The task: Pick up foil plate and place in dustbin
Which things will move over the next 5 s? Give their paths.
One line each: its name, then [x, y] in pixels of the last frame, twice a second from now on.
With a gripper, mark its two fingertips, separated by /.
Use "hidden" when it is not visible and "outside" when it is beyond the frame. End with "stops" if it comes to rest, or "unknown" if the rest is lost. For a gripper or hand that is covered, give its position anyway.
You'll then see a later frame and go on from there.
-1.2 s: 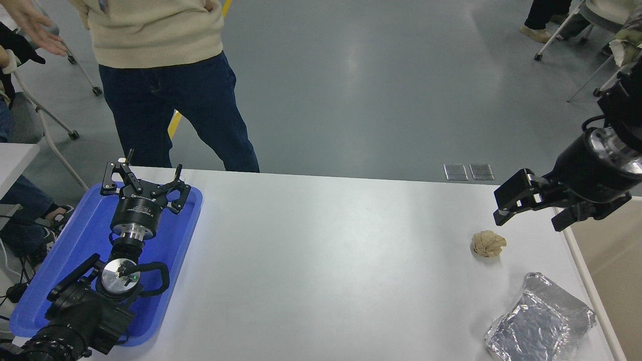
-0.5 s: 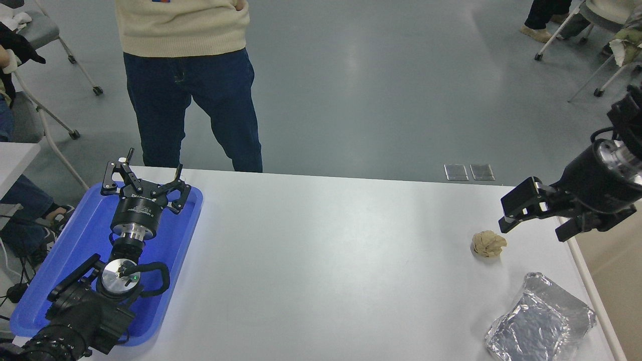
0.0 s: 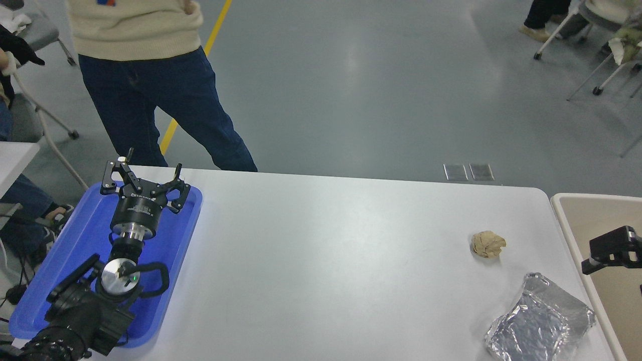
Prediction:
crumpled silver foil plate: [540, 323] [540, 323] [540, 323] [540, 323] [542, 324] [548, 328] [577, 295] [608, 250] [619, 204] [624, 195] hidden
robot's right gripper: [586, 269]/[641, 290] [611, 312]/outside [587, 324]/[639, 353] [565, 339]/outside [574, 355]/[578, 358] [574, 355]/[574, 355] [609, 320]/[609, 320] outside outside outside outside

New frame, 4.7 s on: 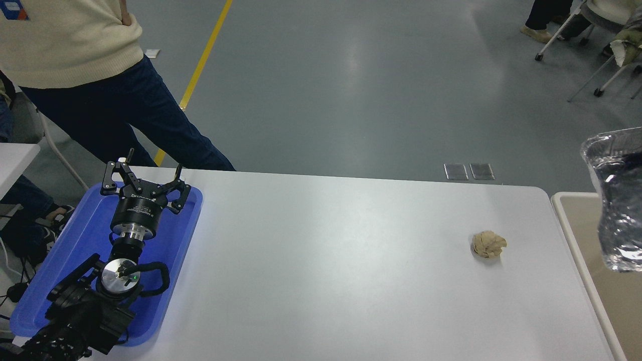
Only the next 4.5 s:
crumpled silver foil plate: [635, 200] hidden [641, 246] [636, 258] [626, 282] [612, 315] hidden hidden hidden hidden
robot's right gripper: outside outside outside outside outside outside [614, 249]/outside [560, 241]/[607, 245] [493, 223]/[538, 232] [430, 217]/[478, 223]

